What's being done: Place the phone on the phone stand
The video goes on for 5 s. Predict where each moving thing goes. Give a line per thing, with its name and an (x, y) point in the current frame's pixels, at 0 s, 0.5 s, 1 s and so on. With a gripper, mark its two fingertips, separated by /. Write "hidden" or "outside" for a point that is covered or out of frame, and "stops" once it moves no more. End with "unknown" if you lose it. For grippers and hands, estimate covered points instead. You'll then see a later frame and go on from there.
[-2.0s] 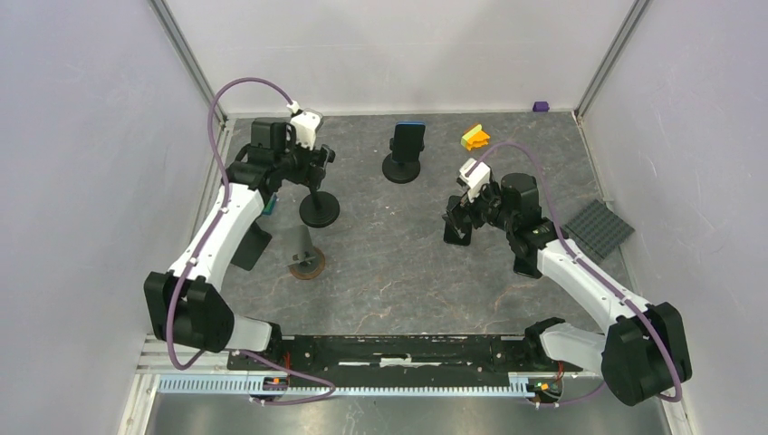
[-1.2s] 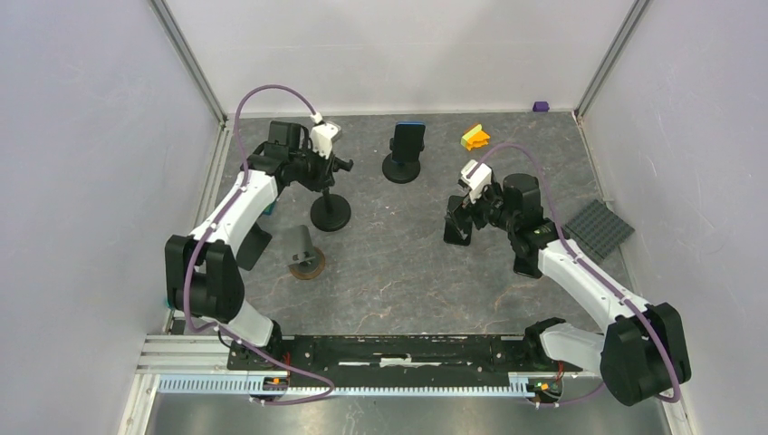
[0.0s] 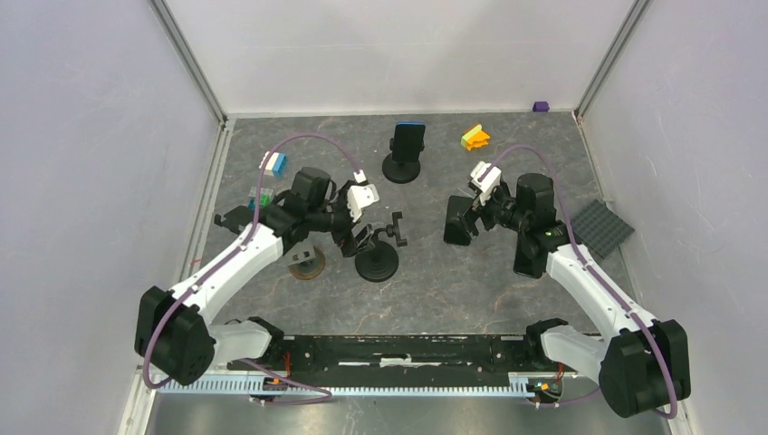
black round-base clamp phone stand: (380, 250) (380, 250) (380, 250) (384, 242) (388, 245) (388, 245) (388, 244) (390, 244) (392, 239) (388, 246) (386, 246)
left gripper: (349, 255)/(371, 236) (362, 253)/(381, 238) (365, 247)/(383, 235) (375, 231)/(393, 223) (372, 240)/(391, 227) (368, 246)/(383, 227) (376, 240)/(390, 223) (380, 234)/(398, 222) (381, 229)/(402, 222) (369, 238)/(389, 227) (351, 241)/(374, 228)

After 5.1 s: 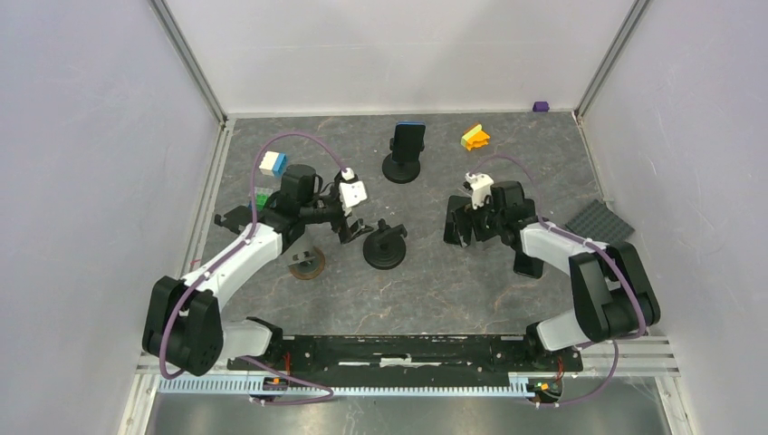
black phone: (457, 220) (456, 220) (454, 220) (454, 220) (459, 226) (460, 226) (461, 224) (474, 232) (484, 244) (486, 252) (488, 261)
left gripper: (346, 242)/(370, 228) (343, 245)/(367, 232) (341, 249)/(365, 235) (337, 252)/(362, 237) (333, 256)/(359, 240) (332, 257)/(359, 241) (335, 254)/(363, 237) (366, 246)/(398, 232) (404, 240)/(434, 231) (431, 237)/(454, 234) (458, 234)/(475, 237)
right gripper: (455, 217)/(464, 245) (445, 212)/(452, 242) (436, 203)/(446, 235) (435, 201)/(448, 231) (443, 216)/(463, 239) (444, 217)/(465, 239) (449, 214)/(469, 238) (460, 224)/(481, 247) (474, 235)/(493, 256) (484, 241)/(500, 260) (494, 246)/(507, 264)

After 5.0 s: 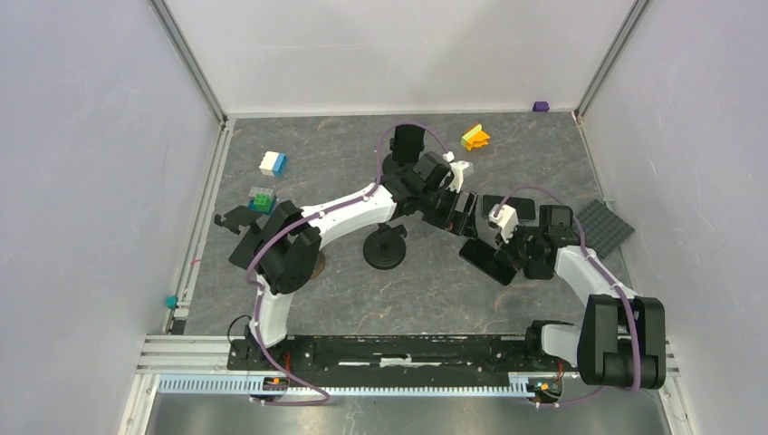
black phone: (488, 261) (489, 261) (489, 261) (490, 260) (493, 258) (491, 257) (488, 255) (488, 255) (489, 255) (480, 244) (474, 227)
left gripper: (458, 234)/(475, 237) (454, 234)/(472, 238) (450, 234)/(467, 238) (446, 235)/(463, 238) (447, 237)/(466, 241) (452, 239)/(468, 239) (458, 241)/(472, 240) (465, 243)/(475, 240) (465, 244)/(475, 241) (463, 233)/(472, 230) (458, 220)/(467, 216)
right gripper: (494, 246)/(508, 264) (490, 248)/(504, 267) (484, 251)/(500, 271) (479, 253)/(496, 274) (481, 251)/(498, 271) (480, 250)/(497, 270) (481, 249)/(498, 269) (482, 249)/(499, 269) (483, 248)/(499, 269) (486, 237)/(502, 264) (487, 228)/(502, 256)

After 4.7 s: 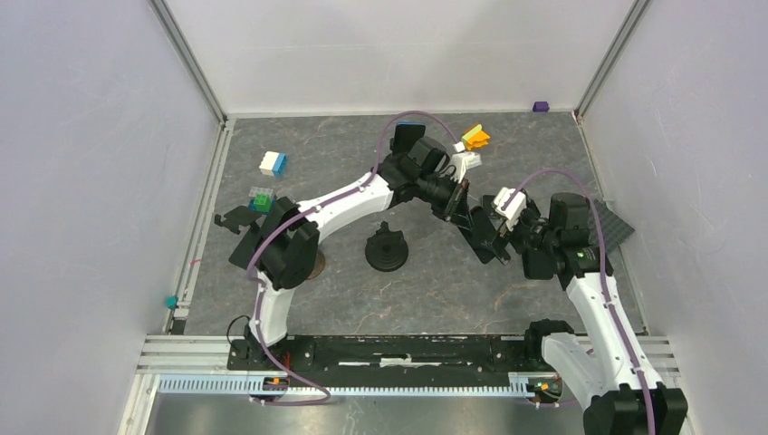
black phone: (479, 237) (470, 218) (464, 216) (454, 223) (448, 235) (453, 234) (453, 238) (454, 241) (454, 242) (454, 243) (443, 246)
left gripper: (462, 226)/(470, 222) (455, 214)/(463, 210) (451, 210)/(459, 207) (445, 215)/(453, 212) (443, 225)/(453, 222) (446, 224)/(456, 221) (440, 234)/(456, 233) (432, 243)/(455, 243) (436, 241)/(456, 242) (443, 241)/(457, 240) (435, 243)/(446, 242)
right gripper: (487, 231)/(503, 261) (487, 225)/(500, 252) (485, 213)/(493, 248) (480, 207)/(472, 245) (463, 212)/(458, 249) (462, 221)/(452, 245) (462, 229)/(451, 246) (461, 232)/(452, 248) (461, 233)/(453, 250) (463, 232)/(453, 252) (463, 226)/(454, 252)

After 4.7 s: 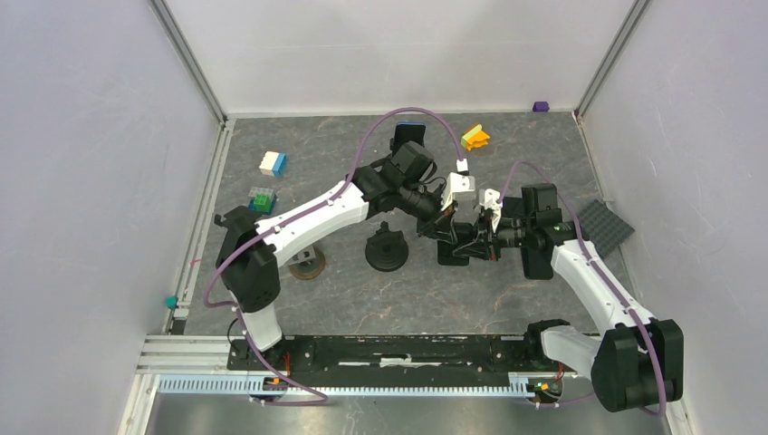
black phone: (454, 244) (433, 248) (413, 251) (397, 242) (391, 239) (388, 239) (384, 248) (379, 260) (379, 258) (380, 253) (377, 251)
left gripper: (446, 240)/(457, 239) (424, 246)/(435, 244) (402, 252)/(413, 249) (388, 244)/(399, 241) (383, 242)/(394, 238) (380, 242)/(391, 238) (375, 251)/(385, 247) (369, 264)/(380, 260) (367, 262)/(378, 260) (368, 257)/(379, 254) (365, 255)/(376, 252)
right gripper: (463, 232)/(454, 252) (463, 221)/(455, 251) (463, 210)/(456, 250) (445, 213)/(438, 251) (435, 215)/(430, 251) (429, 216)/(425, 250) (418, 218)/(417, 250) (406, 221)/(407, 251) (401, 226)/(402, 249) (399, 230)/(399, 246) (397, 233)/(397, 246)

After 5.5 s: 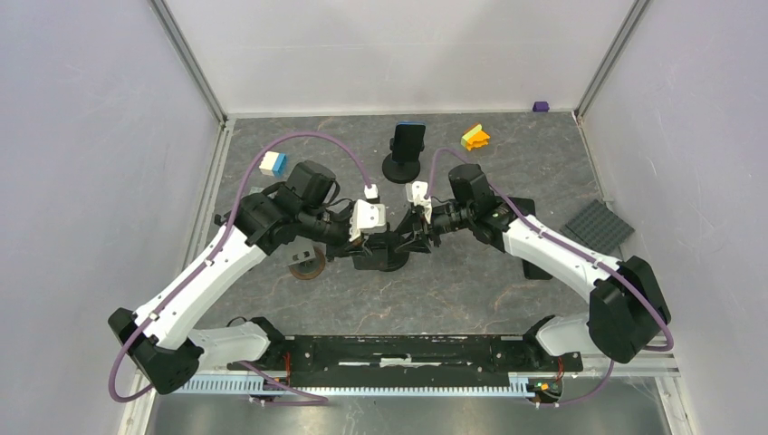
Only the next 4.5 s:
black phone: (372, 250) (379, 250) (386, 250) (385, 245) (384, 239) (384, 238) (384, 235) (384, 232) stops
left gripper: (360, 255)/(371, 252) (367, 254)/(378, 252) (374, 254)/(386, 251) (375, 250)/(387, 247) (376, 245)/(388, 243) (375, 242)/(387, 240) (374, 237)/(386, 235) (374, 233)/(386, 231) (373, 230)/(385, 227) (370, 226)/(382, 223)
right gripper: (394, 234)/(395, 249) (394, 233)/(396, 245) (395, 231)/(397, 242) (396, 231)/(398, 242) (397, 231)/(400, 242) (397, 230)/(400, 241) (397, 227)/(400, 237) (398, 223)/(401, 234) stops

